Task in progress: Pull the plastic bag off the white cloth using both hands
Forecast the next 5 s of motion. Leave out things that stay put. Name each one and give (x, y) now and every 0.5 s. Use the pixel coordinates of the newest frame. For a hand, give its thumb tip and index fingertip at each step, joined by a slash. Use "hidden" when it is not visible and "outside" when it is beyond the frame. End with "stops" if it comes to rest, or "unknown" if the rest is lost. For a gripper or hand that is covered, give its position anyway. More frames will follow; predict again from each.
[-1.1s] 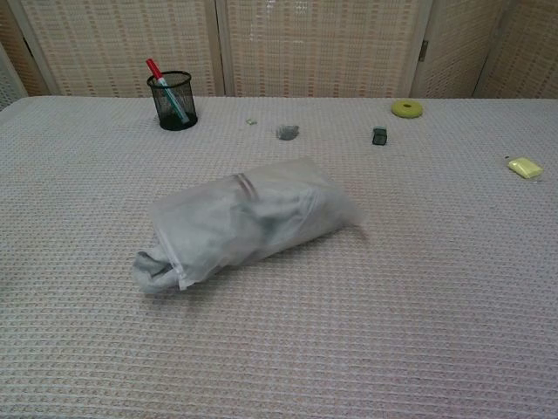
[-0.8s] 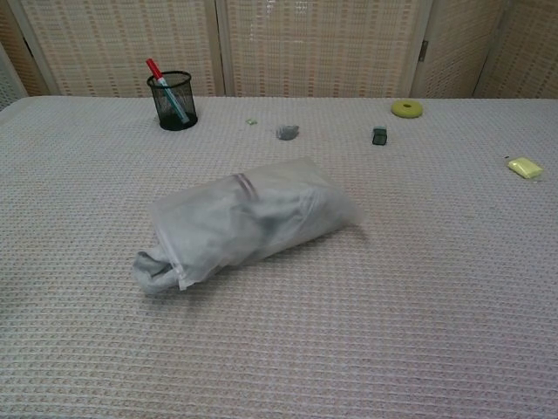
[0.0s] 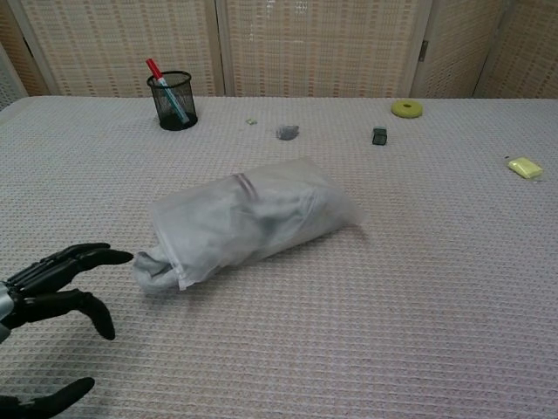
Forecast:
translucent plastic bag: (250, 218) (250, 218) (250, 218) (250, 218) (251, 219) (252, 221) (251, 220) (249, 219) (255, 216) (289, 210) (405, 189)
white cloth with dark stripes: (242, 223) (242, 223) (242, 223) (242, 223) (243, 225) (244, 226) (242, 224) (241, 222) (245, 220) (266, 218) (237, 223)
left robot hand: (92, 381)/(111, 337) (138, 312)/(150, 266) (160, 302)/(167, 269) (170, 286)/(167, 273) (175, 291)/(169, 281) (176, 291)/(172, 281) (167, 277)/(164, 267) (166, 270)/(162, 259) (158, 258)/(155, 248) (132, 231)/(126, 222) (71, 207)/(67, 199)
right robot hand: outside outside outside outside outside (514, 260)/(491, 229) (387, 229)/(380, 211) (361, 219)/(356, 201) (353, 209)/(356, 199) (385, 195)/(388, 184) (503, 157)/(507, 147)

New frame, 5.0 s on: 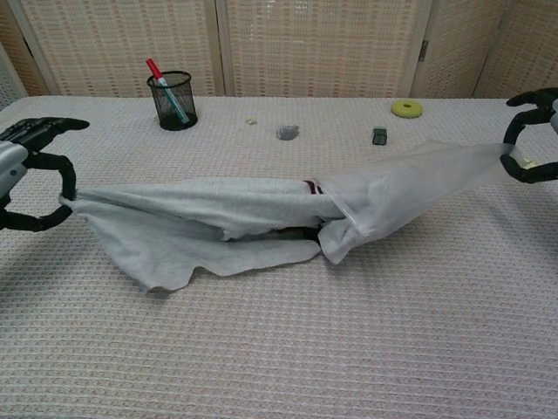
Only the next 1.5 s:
translucent plastic bag: (405, 189) (461, 181) (462, 191) (461, 199)
white cloth with dark stripes: (237, 223) (201, 229) (197, 231) (206, 233)
left robot hand: (71, 207)/(67, 199) (25, 192)/(29, 177) (14, 187)/(29, 163) outside

